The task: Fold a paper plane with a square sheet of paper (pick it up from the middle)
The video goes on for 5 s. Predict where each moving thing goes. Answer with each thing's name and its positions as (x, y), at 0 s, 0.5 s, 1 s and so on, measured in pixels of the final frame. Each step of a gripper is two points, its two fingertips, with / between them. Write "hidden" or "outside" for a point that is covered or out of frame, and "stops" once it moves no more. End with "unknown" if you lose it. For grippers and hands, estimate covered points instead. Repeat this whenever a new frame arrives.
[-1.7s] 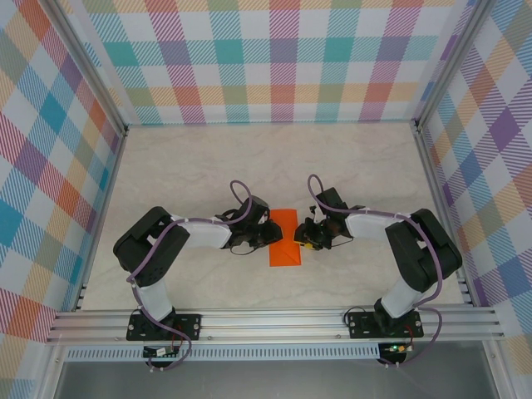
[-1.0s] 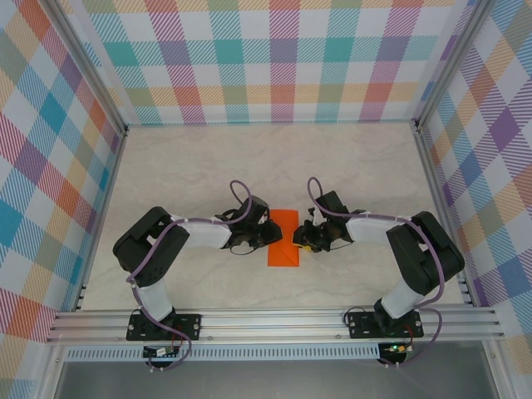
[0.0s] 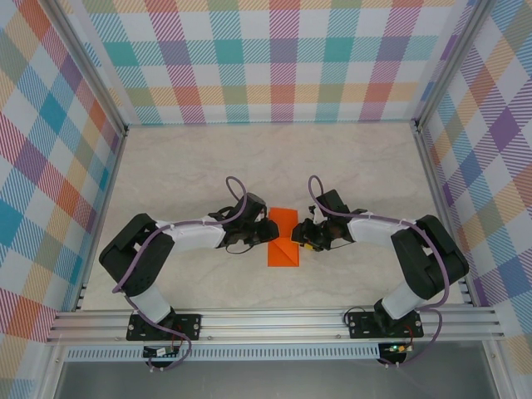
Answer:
orange folded paper: (283, 238) (283, 238) (283, 238) (283, 238) (285, 233) (303, 222) (316, 228) (298, 229) stops
robot's left gripper: (271, 236)/(277, 234) (272, 239)/(276, 237) (272, 239)/(276, 237) (272, 238)/(276, 237) (268, 228)/(275, 226) (239, 230)/(250, 226) (215, 232)/(227, 225) (204, 235)/(218, 223) (202, 222)/(221, 205) (201, 215)/(219, 197) (198, 209)/(217, 192)
robot's right gripper: (292, 240)/(300, 244) (291, 241)/(299, 245) (289, 241)/(297, 245) (288, 247)/(294, 250) (291, 244)/(293, 245) (310, 225)/(311, 226) (309, 233)/(310, 233) (275, 239)/(283, 238) (262, 237)/(279, 235) (268, 232)/(286, 232) (269, 231)/(286, 231)

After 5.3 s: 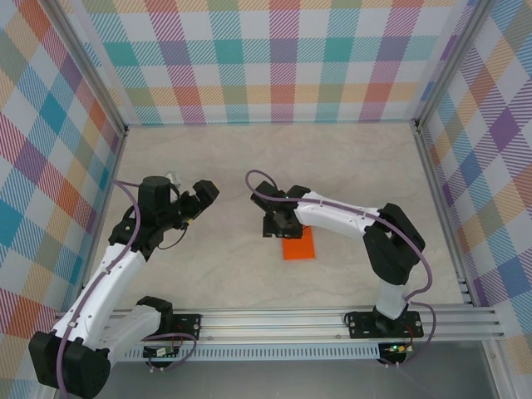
robot's left gripper: (197, 208)/(216, 190) (207, 230)/(225, 213) (250, 235)/(264, 229) (275, 232)/(284, 229) (279, 241)/(290, 242) (287, 240)/(302, 253) (285, 241)/(299, 258) (290, 248)/(296, 255) (292, 251)/(292, 251) (287, 250)/(287, 250) (286, 248)/(286, 248)
robot's right gripper: (271, 232)/(289, 233) (296, 244)/(313, 249) (306, 236)/(320, 243) (305, 233)/(314, 239) (303, 233)/(306, 236) (302, 233)/(304, 234) (302, 233)/(303, 235) (302, 232)/(304, 234) (302, 233)/(306, 236) (309, 221)/(310, 222) (295, 211)/(296, 212)

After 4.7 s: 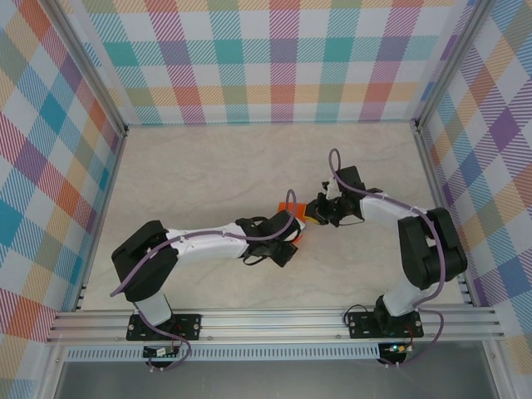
robot's left gripper: (287, 251)/(287, 251) (284, 246)/(285, 246) (282, 243)/(282, 243) stops
robot's right gripper: (303, 216)/(305, 217) (295, 217)/(296, 218) (297, 219)/(298, 220) (297, 218)/(298, 219) (297, 218)/(298, 219) (297, 218)/(298, 219) (297, 218)/(298, 219) (296, 218)/(298, 219) (297, 206)/(300, 208) (290, 231)/(291, 232) (288, 236)/(289, 237)

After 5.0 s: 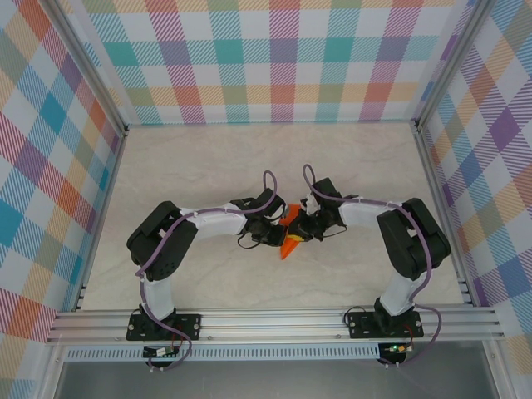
robot's left gripper: (281, 241)/(281, 241) (281, 242)/(281, 242) (281, 242)/(281, 242) (281, 242)/(281, 242) (281, 242)/(281, 242) (281, 242)/(281, 242) (281, 242)/(281, 242) (281, 242)/(281, 242) (276, 233)/(282, 234) (291, 244)/(293, 244) (291, 251)/(293, 251)
robot's right gripper: (288, 236)/(289, 237) (292, 244)/(293, 244) (290, 231)/(291, 232) (294, 231)/(296, 232) (298, 230)/(299, 231) (304, 227)/(304, 228) (298, 223)/(299, 224) (294, 236)/(295, 237) stops

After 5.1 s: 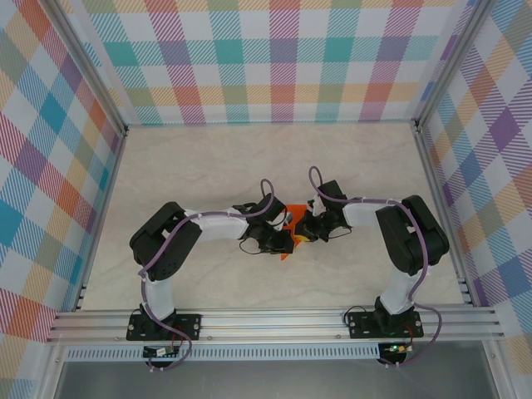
robot's left gripper: (289, 252)/(291, 252) (288, 254)/(290, 254) (284, 257)/(286, 257) (279, 262)/(281, 262) (283, 249)/(285, 249) stops
robot's right gripper: (294, 236)/(295, 237) (294, 236)/(295, 237) (294, 236)/(295, 237) (294, 236)/(295, 237) (294, 236)/(295, 237) (294, 235)/(296, 236) (294, 230)/(295, 230) (287, 244)/(288, 245) (290, 243)/(291, 243) (296, 236)/(298, 237) (300, 233)/(302, 234)

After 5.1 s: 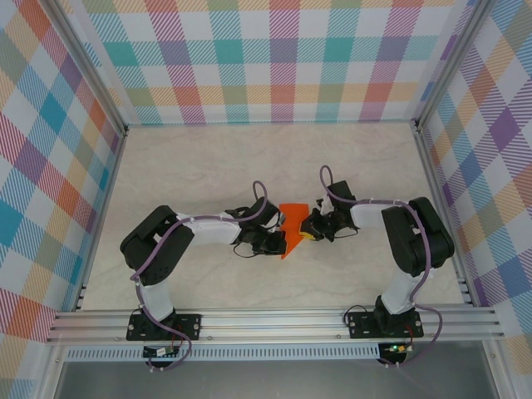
orange folded paper: (293, 225) (293, 225) (292, 226) (290, 228) (290, 228) (290, 228) (290, 228) (290, 228) (290, 227) (287, 229) (283, 232)
robot's left gripper: (283, 252)/(283, 252) (283, 252)/(283, 252) (283, 252)/(283, 252) (279, 255)/(280, 255) (277, 242)/(280, 242) (280, 238)/(281, 238) (279, 240)/(280, 240) (278, 241)/(280, 241) (275, 246)/(283, 248) (260, 245)/(274, 249) (258, 248)/(270, 253)
robot's right gripper: (301, 232)/(302, 233) (307, 227)/(309, 228) (313, 221)/(315, 223) (314, 225)/(320, 230) (312, 230)/(319, 235) (307, 227)/(315, 233) (295, 226)/(303, 232) (290, 232)/(295, 235) (292, 233)/(293, 234) (284, 234)/(285, 235) (278, 236)/(280, 237)

